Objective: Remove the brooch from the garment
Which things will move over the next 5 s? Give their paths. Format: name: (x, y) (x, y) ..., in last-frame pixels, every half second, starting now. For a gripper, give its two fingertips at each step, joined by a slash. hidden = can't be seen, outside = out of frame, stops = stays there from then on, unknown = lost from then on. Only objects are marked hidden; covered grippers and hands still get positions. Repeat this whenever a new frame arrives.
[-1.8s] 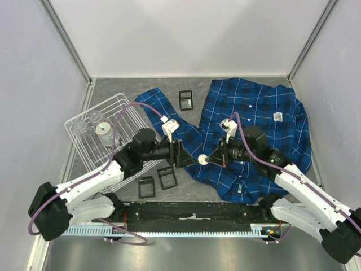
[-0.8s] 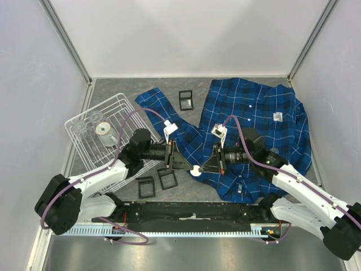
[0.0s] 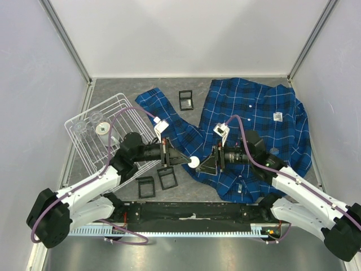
round brooch with white back: (193, 162) (190, 158) (187, 153) (186, 152) (186, 152) (185, 151) (185, 151) (184, 153) stops
left gripper: (191, 160)/(191, 162) (187, 156)/(187, 159) (184, 152)/(184, 155) (183, 152)/(183, 154) (183, 152)/(183, 154) (182, 152)/(182, 154) (182, 152)/(182, 155) (182, 154)/(182, 156) stops
right gripper: (199, 165)/(196, 171) (195, 159)/(190, 167) (190, 156)/(186, 162) (187, 155)/(184, 160) (186, 154)/(183, 159) (186, 154)/(182, 158) (185, 154)/(182, 158) (185, 155)/(182, 159) (184, 157)/(182, 161) stops

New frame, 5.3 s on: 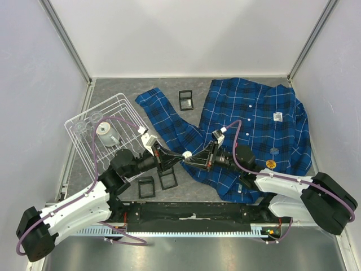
round brooch with white back: (187, 155) (188, 155) (190, 157) (193, 160) (195, 162) (196, 165) (195, 165) (194, 165) (194, 164) (194, 161) (194, 159)
left gripper: (184, 156)/(184, 159) (186, 156)/(186, 159) (188, 158)/(188, 160) (190, 160)/(190, 162) (192, 162)/(192, 164) (193, 164)/(193, 166) (193, 166)/(192, 168) (193, 166)/(192, 168) (193, 164)/(192, 167) (192, 161)/(192, 163) (193, 159)/(192, 162)
right gripper: (186, 158)/(184, 161) (187, 158)/(185, 161) (190, 160)/(188, 164) (193, 162)/(192, 166) (196, 164)/(195, 168) (198, 165)/(198, 167) (198, 164)/(197, 167) (197, 165)/(197, 167) (197, 165)/(196, 168) (198, 163)/(195, 170) (195, 161)/(192, 166)

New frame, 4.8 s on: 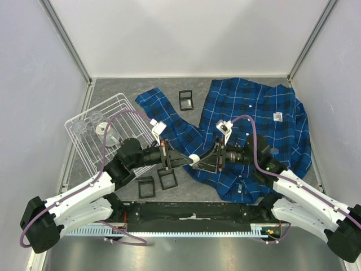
round brooch with white back: (194, 160) (193, 158) (192, 158) (192, 157) (192, 156) (193, 155) (188, 159) (182, 157) (183, 160) (183, 162) (178, 172)
left gripper: (193, 160)/(192, 162) (192, 158)/(192, 160) (192, 158)/(192, 160) (192, 158)/(192, 160) (192, 157)/(192, 159) (192, 156)/(192, 158) (187, 159)/(187, 162) (181, 157)/(181, 159) (183, 160)/(182, 162) (183, 161)/(182, 163) (170, 151)/(169, 153)
right gripper: (196, 162)/(192, 168) (194, 160)/(192, 163) (193, 159)/(192, 162) (193, 159)/(192, 161) (193, 157)/(192, 160) (193, 156)/(193, 158) (199, 156)/(197, 160) (194, 159)/(191, 172) (189, 162)/(189, 174) (186, 163)/(186, 169) (180, 171)/(180, 175)

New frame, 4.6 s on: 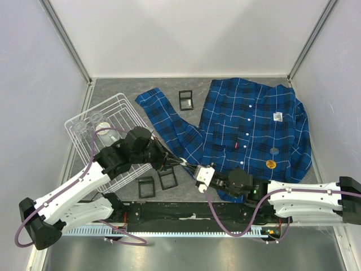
round brooch with white back: (183, 162) (177, 175) (163, 186) (146, 190) (142, 190) (144, 191) stops
left gripper: (183, 161)/(182, 163) (165, 147)/(164, 150) (154, 141)/(153, 144) (153, 145)/(152, 148) (153, 147)/(151, 150) (153, 148)/(152, 150) (153, 148)/(152, 151) (154, 149)/(153, 152) (168, 144)/(167, 147) (214, 140)/(214, 143) (247, 158)/(245, 159)
right gripper: (185, 163)/(185, 167) (178, 174)/(178, 178) (165, 184)/(166, 187) (147, 186)/(148, 190) (141, 184)/(144, 189) (146, 188)/(147, 192) (147, 187)/(148, 192) (149, 186)/(149, 193) (176, 172)/(177, 177) (240, 148)/(241, 152) (272, 146)/(275, 151)

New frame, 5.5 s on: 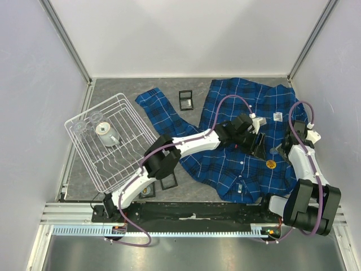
blue plaid shirt: (240, 136) (240, 136) (238, 134) (238, 134) (237, 134) (236, 133) (236, 133) (235, 132) (234, 132) (232, 133) (231, 133)
round orange brooch: (271, 164) (271, 164) (268, 161) (267, 161) (267, 161) (264, 158) (264, 158) (262, 156) (260, 154) (251, 155) (250, 157)
round blue brooch: (274, 151) (274, 151) (271, 149) (270, 148) (271, 148) (269, 146) (269, 146) (267, 146) hidden hidden hidden
left gripper: (266, 159)/(263, 159) (267, 159)/(265, 159) (261, 152)/(259, 154) (263, 151)/(262, 152) (267, 158)/(265, 159) (264, 157)/(261, 159) (263, 158)/(261, 159) (262, 155)/(260, 157) (261, 149)/(259, 150) (254, 146)/(251, 147) (252, 149)/(250, 150)
right gripper: (276, 148)/(280, 154) (274, 150)/(280, 158) (267, 151)/(273, 158) (267, 150)/(274, 158) (270, 152)/(274, 159) (267, 152)/(271, 159) (267, 149)/(270, 156) (265, 148)/(267, 155) (261, 148)/(263, 151) (253, 149)/(255, 152) (252, 151)/(254, 153)

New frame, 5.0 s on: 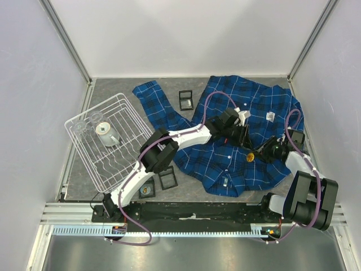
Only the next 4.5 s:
left gripper: (252, 149)/(250, 150) (250, 151)/(248, 152) (248, 153)/(245, 154) (249, 155)/(247, 157) (250, 158)/(248, 160) (247, 158)/(245, 160) stops

